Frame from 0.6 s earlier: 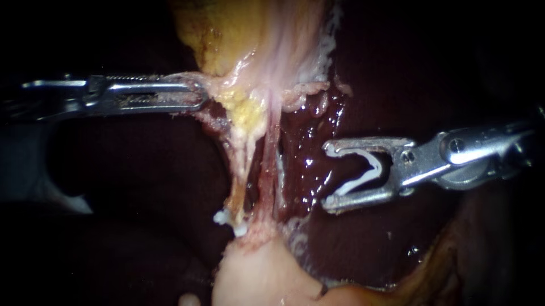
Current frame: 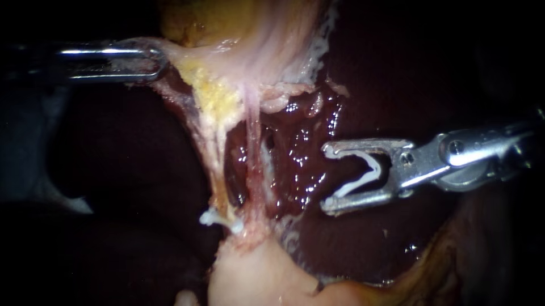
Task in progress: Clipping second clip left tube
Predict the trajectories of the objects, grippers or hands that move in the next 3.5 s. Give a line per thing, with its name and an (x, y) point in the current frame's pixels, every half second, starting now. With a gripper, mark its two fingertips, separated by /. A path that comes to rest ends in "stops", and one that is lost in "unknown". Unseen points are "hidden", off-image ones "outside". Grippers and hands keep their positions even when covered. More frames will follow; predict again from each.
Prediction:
white surgical clip: (357, 173) (311, 189) (266, 205) (245, 215) (225, 225) (211, 244) (203, 251) (198, 246)
gallbladder with tubes: (240, 75) (241, 76) (241, 76) (241, 78) (241, 79) (240, 83) stops
white closed clip: (222, 221) (222, 221) (222, 222) (219, 225) (216, 228) (209, 241) (203, 251) (201, 252)
left gripper: (166, 59)/(164, 70) (166, 63)/(165, 73) (167, 66)/(165, 76) (168, 68)/(166, 78) (168, 69)/(167, 79) stops
right gripper: (324, 148)/(322, 207) (280, 166)/(277, 221) (236, 184)/(232, 235) (215, 195)/(213, 247) (193, 207)/(193, 258) (179, 228)/(181, 278) (172, 242)/(174, 274) (167, 244)/(169, 254)

